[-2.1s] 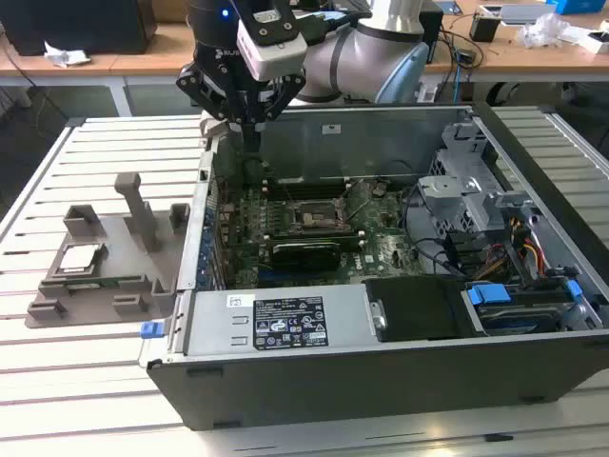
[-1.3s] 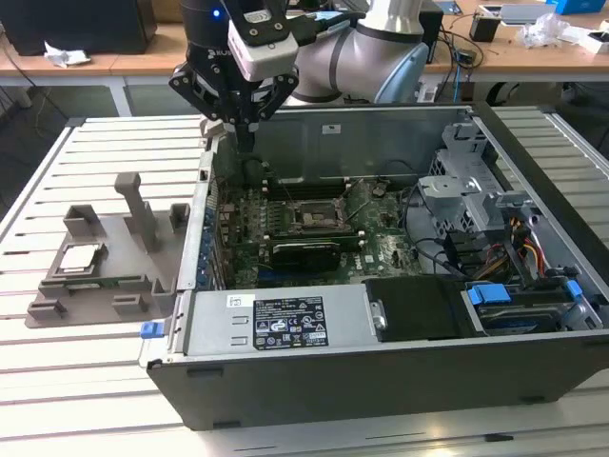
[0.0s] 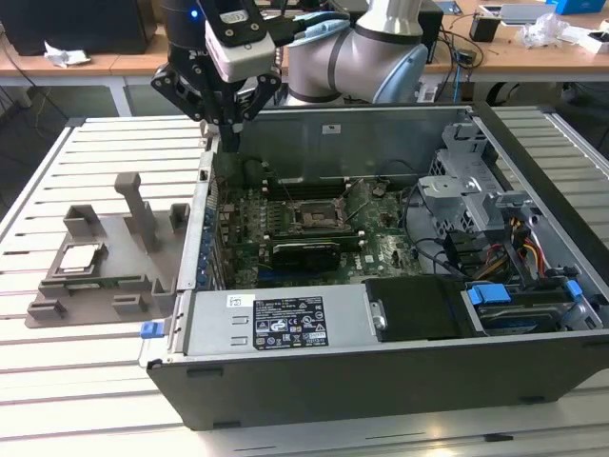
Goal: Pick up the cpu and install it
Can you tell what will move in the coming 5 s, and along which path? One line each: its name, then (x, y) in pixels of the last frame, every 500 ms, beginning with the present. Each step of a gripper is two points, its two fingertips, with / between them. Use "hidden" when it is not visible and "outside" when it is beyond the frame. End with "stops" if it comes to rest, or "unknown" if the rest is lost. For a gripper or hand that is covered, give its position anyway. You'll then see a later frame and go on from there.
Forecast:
gripper: (230, 157)/(229, 157) (219, 158)/(218, 158) (208, 158)/(207, 158) (198, 158)/(197, 158) (187, 159)/(186, 159) (179, 159)/(179, 159) (171, 159)/(170, 159) (163, 160)/(163, 160) (153, 160)/(153, 160) (143, 160)/(142, 160) (134, 161)/(134, 161)

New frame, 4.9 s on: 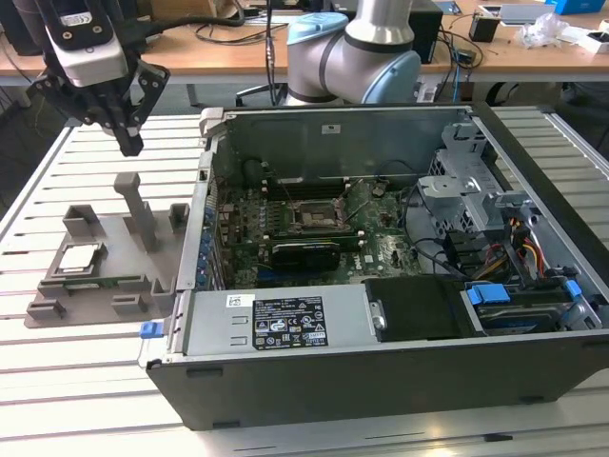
gripper: (136, 161)/(135, 161) (126, 161)/(126, 161) (115, 161)/(115, 161) (108, 162)/(108, 162) (102, 162)/(101, 162) (95, 162)/(95, 162) (87, 162)/(87, 162) (80, 163)/(79, 163) (69, 163)/(68, 163) (56, 164)/(56, 164) (46, 165)/(46, 165)

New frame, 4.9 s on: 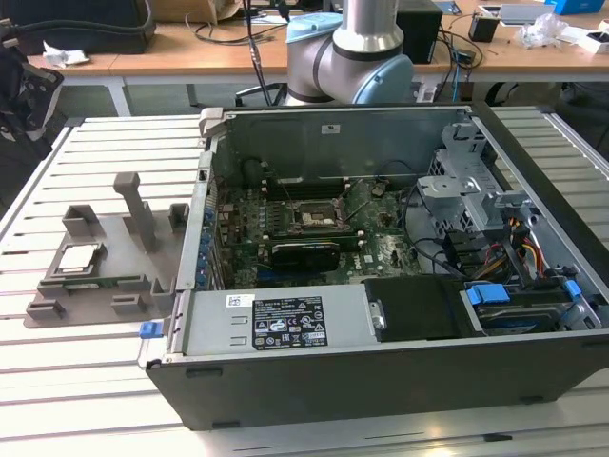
gripper: (49, 164)/(49, 164) (38, 165)/(38, 165) (25, 165)/(25, 165) (12, 166)/(12, 166) (2, 167)/(1, 167) outside outside stops

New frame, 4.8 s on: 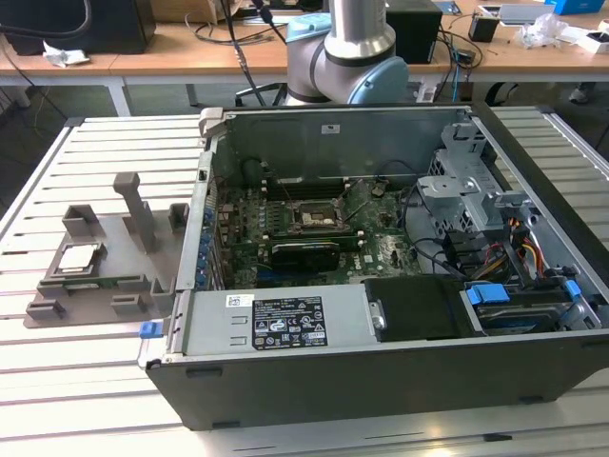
gripper: outside outside (1, 166)/outside outside outside (0, 170)/outside (2, 172)/outside (4, 175)/outside (5, 177)/outside (7, 179)/outside (9, 181)/outside

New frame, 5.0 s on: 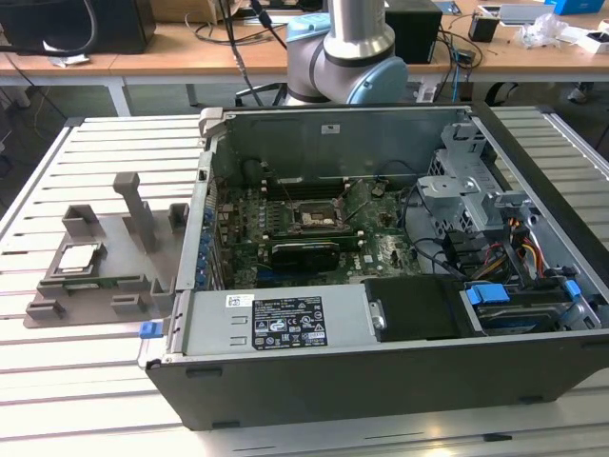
gripper: (9, 181)/outside (10, 183)/outside (12, 186)/outside (13, 188)/outside (15, 190)/outside (16, 192)/outside (18, 194)/outside (19, 196)/outside (21, 198)/outside (23, 201)/outside (24, 203)/outside

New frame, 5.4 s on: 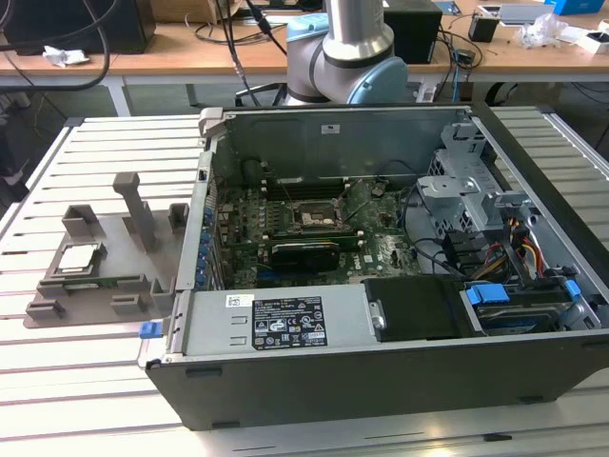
gripper: (26, 204)/outside (27, 206)/outside (29, 209)/outside (30, 211)/outside (32, 213)/outside (33, 214)/outside (34, 215)/outside (35, 217)/outside (36, 218)/outside (38, 220)/outside (41, 224)/(2, 226)

